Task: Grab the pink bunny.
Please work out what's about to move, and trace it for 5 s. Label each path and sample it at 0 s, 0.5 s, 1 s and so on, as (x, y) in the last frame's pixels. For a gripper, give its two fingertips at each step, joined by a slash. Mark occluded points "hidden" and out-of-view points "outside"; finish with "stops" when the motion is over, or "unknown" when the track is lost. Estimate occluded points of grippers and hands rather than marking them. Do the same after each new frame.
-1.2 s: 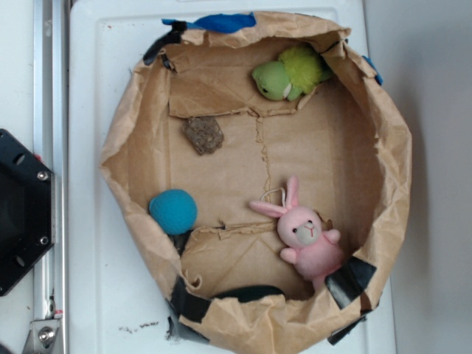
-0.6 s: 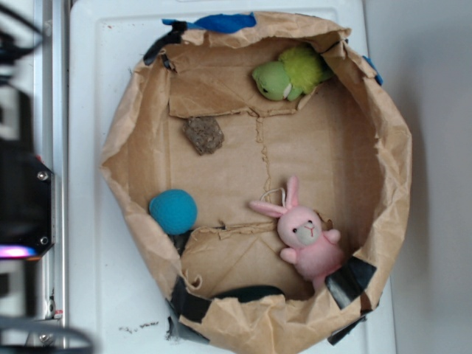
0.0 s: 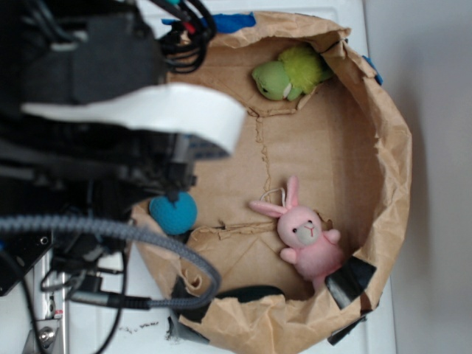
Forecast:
pink plush bunny: (307, 240) (307, 240) (307, 240) (307, 240) (307, 240) (307, 240) (307, 240) (309, 249) (310, 258) (312, 263) (308, 265)
black robot gripper: (92, 181)/(159, 184) (123, 178)/(189, 184) (306, 122)/(365, 144) (308, 131)/(363, 161) (291, 145)/(346, 176) (245, 173)/(301, 199) (245, 196)/(295, 220) (261, 215)/(309, 236) (278, 233)/(323, 253) (287, 246)/(322, 261) (285, 251)/(310, 261)

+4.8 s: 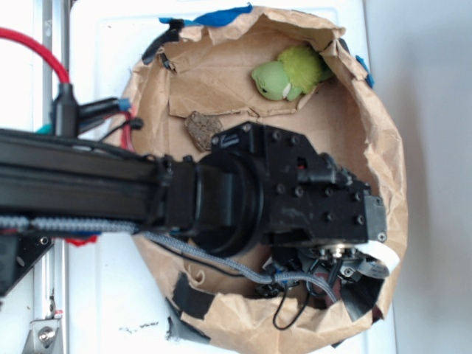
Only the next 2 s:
pink plush bunny: (312, 265) (305, 245) (316, 151) (327, 138) (327, 165)
black robot gripper: (289, 252)/(315, 263) (284, 229)/(308, 241) (294, 127)/(323, 142) (305, 117)/(337, 128) (304, 143)/(335, 157)

